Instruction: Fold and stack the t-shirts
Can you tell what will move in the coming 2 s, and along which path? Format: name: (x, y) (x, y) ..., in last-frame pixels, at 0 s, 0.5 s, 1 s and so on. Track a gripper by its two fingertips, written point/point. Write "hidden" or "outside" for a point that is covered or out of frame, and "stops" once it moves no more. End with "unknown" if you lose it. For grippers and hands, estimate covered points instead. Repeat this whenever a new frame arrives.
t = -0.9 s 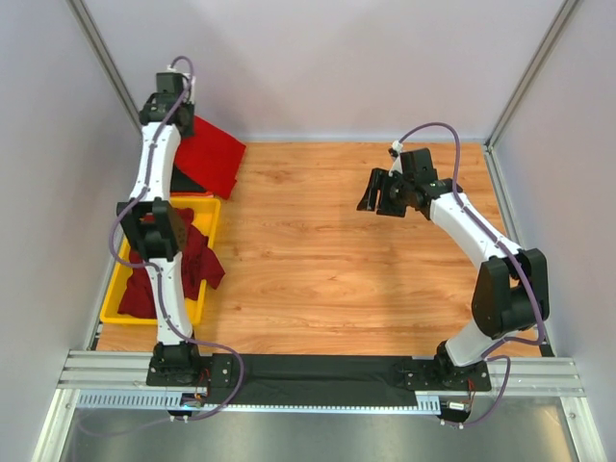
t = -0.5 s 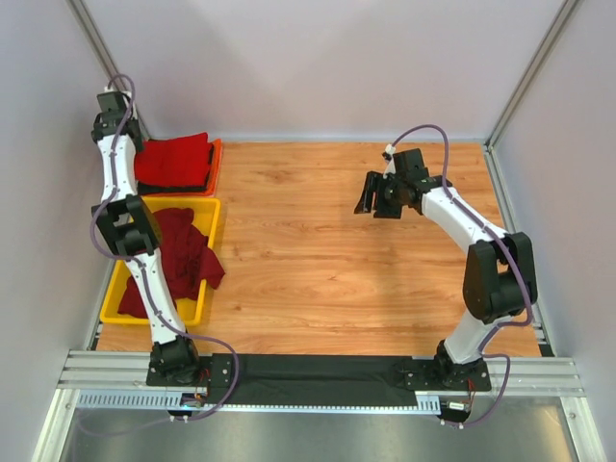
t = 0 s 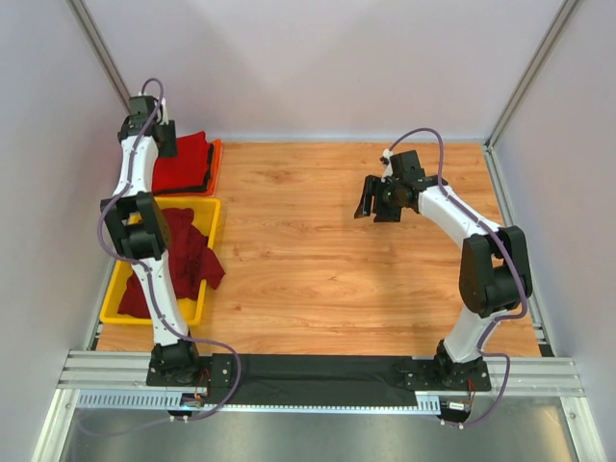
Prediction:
robot's left gripper: (158, 156)/(173, 155) (202, 173)/(214, 171) (240, 170)/(251, 169) (248, 209)/(273, 217) (243, 221)/(268, 231)
robot's right gripper: (357, 216)/(373, 219) (357, 213)/(374, 217) (366, 201)/(385, 205) (389, 217)/(419, 223) (397, 222)/(426, 229)

